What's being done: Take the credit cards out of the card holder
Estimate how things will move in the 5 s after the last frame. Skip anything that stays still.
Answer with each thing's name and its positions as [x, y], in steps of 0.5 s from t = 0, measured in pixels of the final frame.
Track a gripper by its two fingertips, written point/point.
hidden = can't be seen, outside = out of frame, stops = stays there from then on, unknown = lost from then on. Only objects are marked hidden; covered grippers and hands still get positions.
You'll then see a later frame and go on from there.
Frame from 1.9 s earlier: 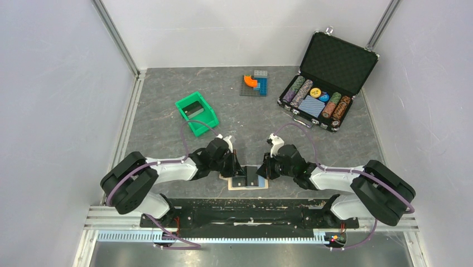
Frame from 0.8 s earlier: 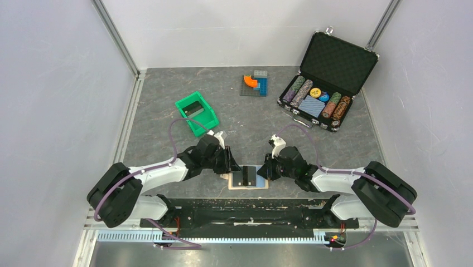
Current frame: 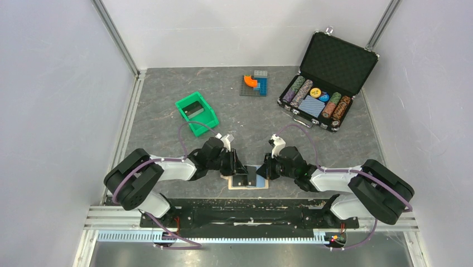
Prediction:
black credit card: [251, 176] [244, 174] [236, 163] [243, 173] [244, 179] [243, 171] [245, 156] [248, 148] [241, 138] [215, 119] [194, 108]
robot's left gripper: [245, 173]/[248, 172] [240, 170]/[240, 170] [232, 159]/[232, 159] [240, 170]/[240, 170] [241, 173]/[241, 173] [238, 168]/[243, 170] [236, 154]/[240, 155] [241, 151]/[242, 150] [240, 150]/[240, 150] [206, 115]/[206, 115] [186, 109]/[186, 109]
robot's right gripper: [257, 172]/[258, 171] [257, 172]/[258, 171] [256, 166]/[260, 163] [251, 172]/[256, 162] [250, 174]/[251, 167] [249, 166]/[249, 166] [253, 148]/[254, 148] [258, 142]/[258, 142] [258, 144]/[260, 144] [258, 151]/[268, 147] [258, 156]/[268, 150]

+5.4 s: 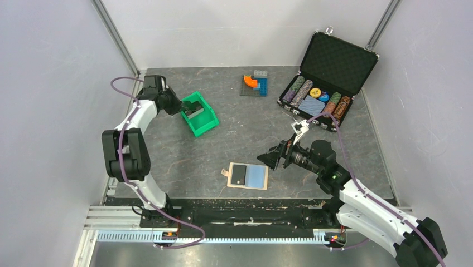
robot's left gripper: [186, 107]/[186, 107] [187, 106]/[187, 106] [187, 108]/[187, 108] [186, 109]/[187, 108] [184, 103]/[185, 101] [189, 102]/[194, 99] [215, 146]/[221, 145] [229, 167]/[231, 167] [232, 173]/[232, 173] [230, 178]/[230, 178] [230, 178]/[230, 178]
robot's right gripper: [258, 156]/[269, 149] [258, 155]/[270, 148] [258, 155]/[270, 148] [259, 154]/[270, 148] [259, 153]/[271, 147] [258, 155]/[270, 150] [255, 169]/[261, 167] [250, 177]/[253, 176] [246, 180]/[249, 178] stops

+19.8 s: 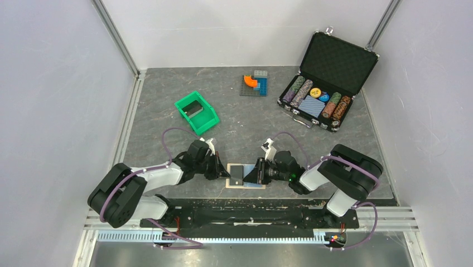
black credit card: [236, 176] [236, 176] [236, 176] [237, 176] [241, 176] [247, 175] [251, 172] [253, 169] [251, 167] [249, 162] [248, 168]
robot's left gripper: [230, 176]/[230, 176] [230, 176]/[230, 176] [230, 176]/[230, 176] [230, 176]/[230, 176] [231, 176]/[231, 176] [231, 176]/[231, 176] [227, 176]/[232, 175] [229, 170]/[236, 168] [237, 164]/[242, 163] [243, 161]/[244, 160] [243, 164]/[243, 164]
robot's right gripper: [243, 180]/[245, 180] [242, 179]/[244, 179] [241, 179]/[243, 179] [242, 180]/[242, 180] [246, 178]/[246, 178] [254, 179]/[254, 179] [259, 177]/[259, 177] [258, 174]/[258, 174] [257, 171]/[257, 171] [255, 168]/[255, 168] [255, 166]/[258, 164]

